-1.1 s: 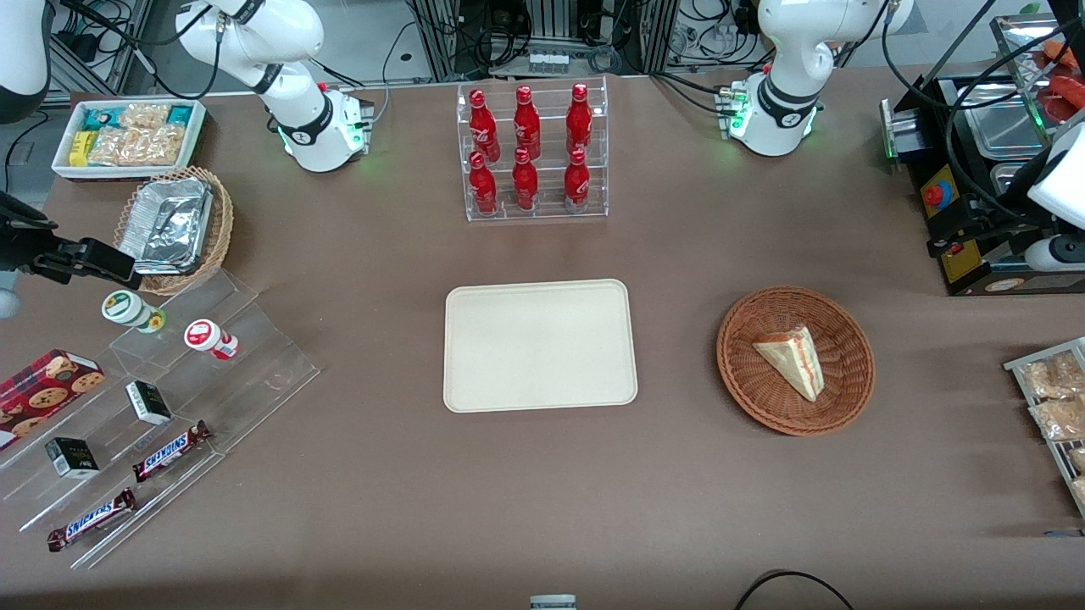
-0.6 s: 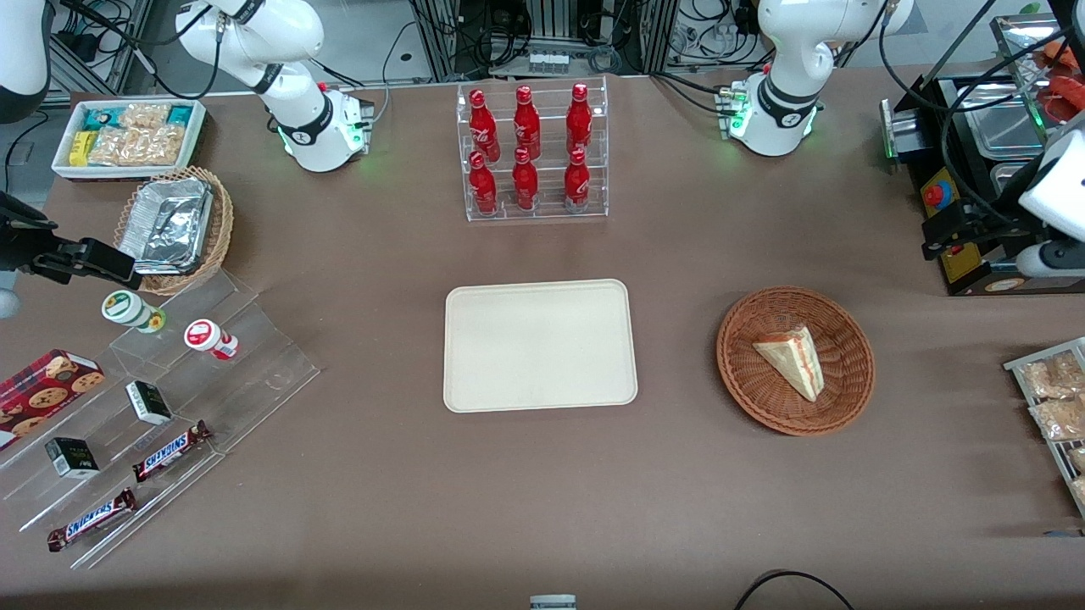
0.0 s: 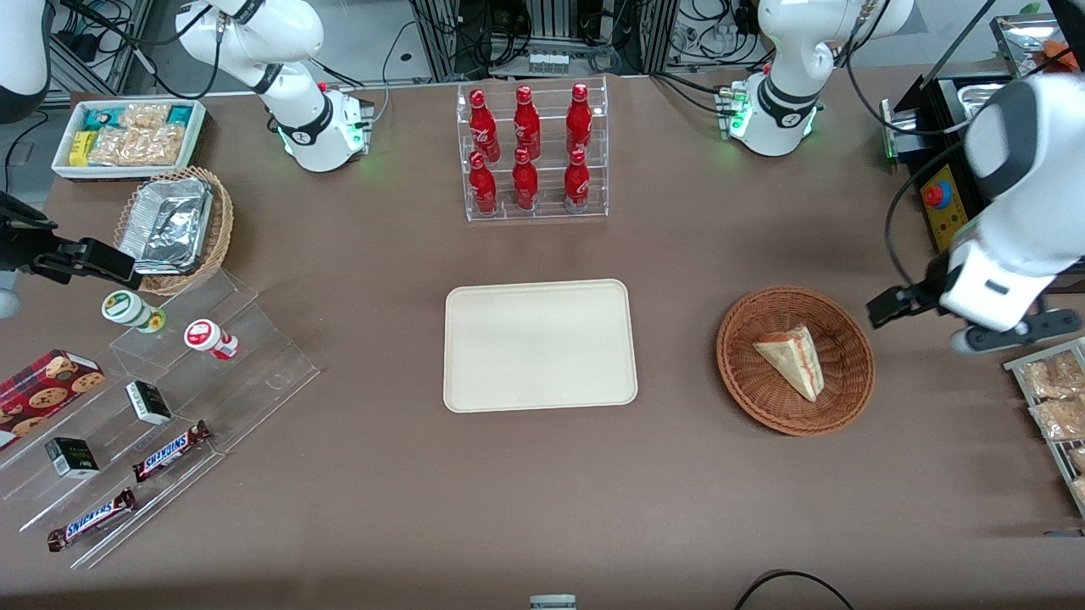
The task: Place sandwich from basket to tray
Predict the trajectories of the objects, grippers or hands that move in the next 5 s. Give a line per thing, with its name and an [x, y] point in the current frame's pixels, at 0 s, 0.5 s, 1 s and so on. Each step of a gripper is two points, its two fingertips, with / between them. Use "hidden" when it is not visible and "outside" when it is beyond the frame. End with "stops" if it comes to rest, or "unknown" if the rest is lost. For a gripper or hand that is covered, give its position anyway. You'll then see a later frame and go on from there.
triangular sandwich: [793, 361] [793, 361] [793, 361] [794, 362] [796, 366] [800, 369] [747, 365] [665, 359] [583, 353] [548, 348] [537, 339]
gripper: [876, 322]/[935, 309] [820, 347]/[863, 325] [783, 347]/[822, 325] [772, 353]/[808, 332] [781, 355]/[797, 346] [798, 354]/[805, 350] [721, 343]/[729, 340] [617, 325]/[626, 324] [562, 328]/[570, 328] [545, 325]/[552, 325] [535, 318]/[544, 318]

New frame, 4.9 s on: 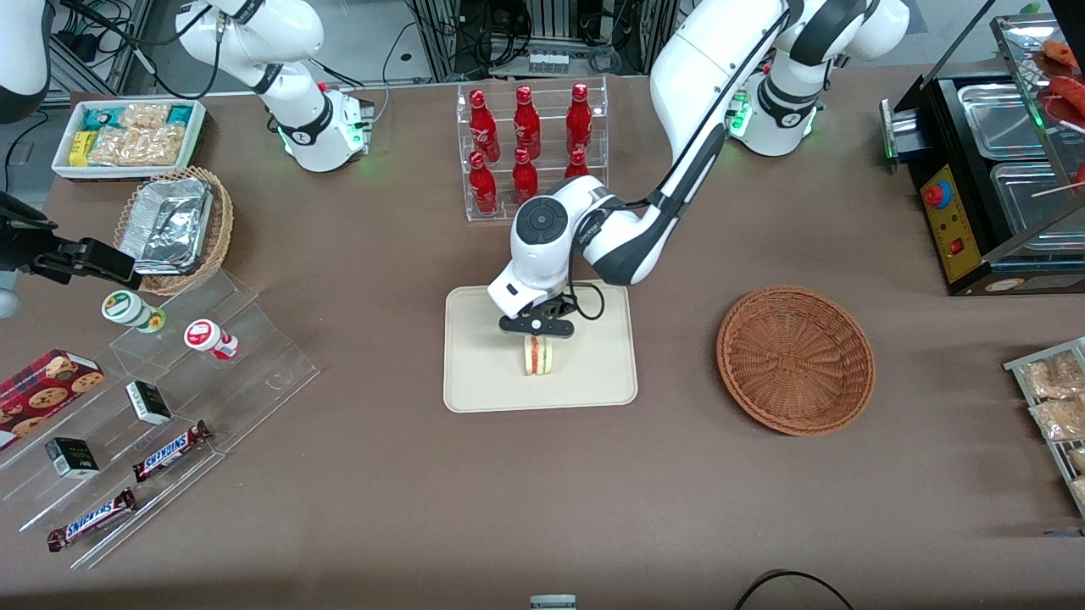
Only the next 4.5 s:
gripper: [536, 319]/[544, 319] [526, 319]/[553, 320] [535, 316]/[586, 312] [652, 304]/[710, 286] [786, 303]/[850, 290] [874, 283]/[941, 280] [908, 258]/[979, 261] [892, 253]/[963, 254] [899, 250]/[971, 250] [898, 245]/[970, 245]

